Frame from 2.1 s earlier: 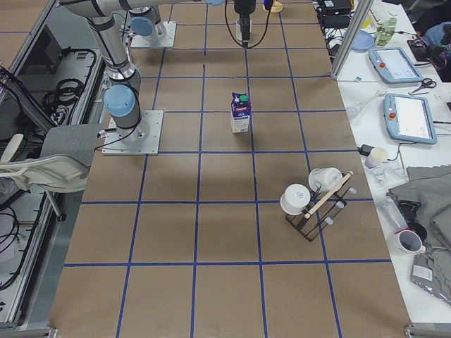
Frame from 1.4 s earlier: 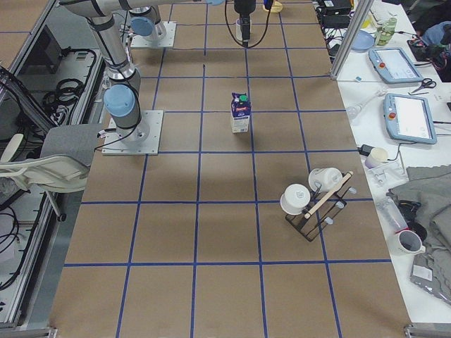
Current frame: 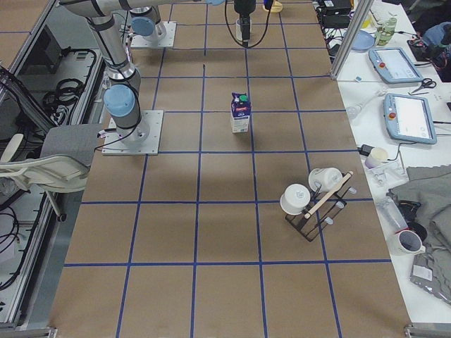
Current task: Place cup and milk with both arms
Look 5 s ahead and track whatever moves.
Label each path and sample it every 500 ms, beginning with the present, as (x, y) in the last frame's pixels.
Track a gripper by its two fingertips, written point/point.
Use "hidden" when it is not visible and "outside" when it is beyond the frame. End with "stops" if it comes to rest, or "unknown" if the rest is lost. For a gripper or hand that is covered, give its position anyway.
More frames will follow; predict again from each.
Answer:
white cup: (242, 30) (242, 30) (242, 30) (242, 30) (243, 30) (243, 30) (244, 30) (241, 38) (244, 47) (250, 56) (253, 63)
robot's left gripper: outside outside outside outside/(243, 7) (243, 9)/(245, 16) (244, 17)/(245, 22) (246, 22)/(246, 22) (245, 26)/(245, 26) (241, 42)/(242, 42) (253, 47)/(253, 48) (253, 55)/(253, 55)
robot's right gripper: (244, 33)/(245, 46) (244, 33)/(245, 46) (244, 33)/(245, 46) (244, 33)/(245, 47) (244, 33)/(245, 47) (244, 33)/(245, 47) (244, 34)/(245, 47) (244, 34)/(246, 47) (244, 35)/(246, 48) (242, 42)/(244, 55) (247, 70)/(248, 85)

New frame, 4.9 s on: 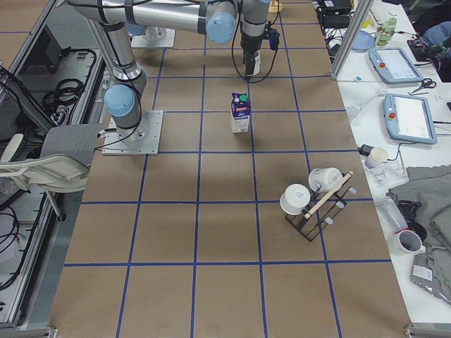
blue and white milk carton: (241, 113) (241, 113) (242, 112) (244, 111) (247, 110) (249, 106) (252, 93) (255, 81) (257, 71) (256, 73) (256, 75)
robot's left gripper: (253, 53)/(253, 54) (252, 57)/(252, 58) (258, 40)/(262, 45) outside/(261, 0) outside outside stops
robot's right gripper: (245, 64)/(247, 79) (247, 82)/(249, 97) (241, 96)/(244, 110) (240, 98)/(243, 112) (243, 102)/(244, 109) (253, 93)/(254, 100) (261, 72)/(261, 79) (261, 60)/(261, 66) (258, 57)/(258, 63) (257, 58)/(257, 64) (258, 57)/(258, 67)

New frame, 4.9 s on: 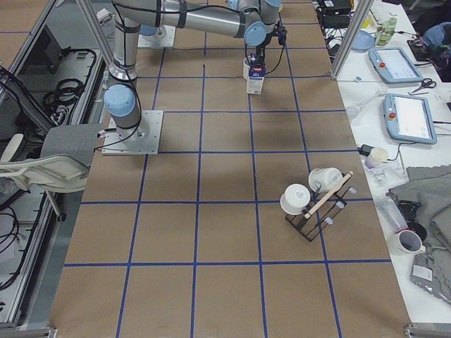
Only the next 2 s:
robot's right gripper: (257, 58)/(258, 67) (262, 43)/(262, 56) (255, 25)/(257, 39) (242, 29)/(243, 43) (245, 28)/(247, 42)

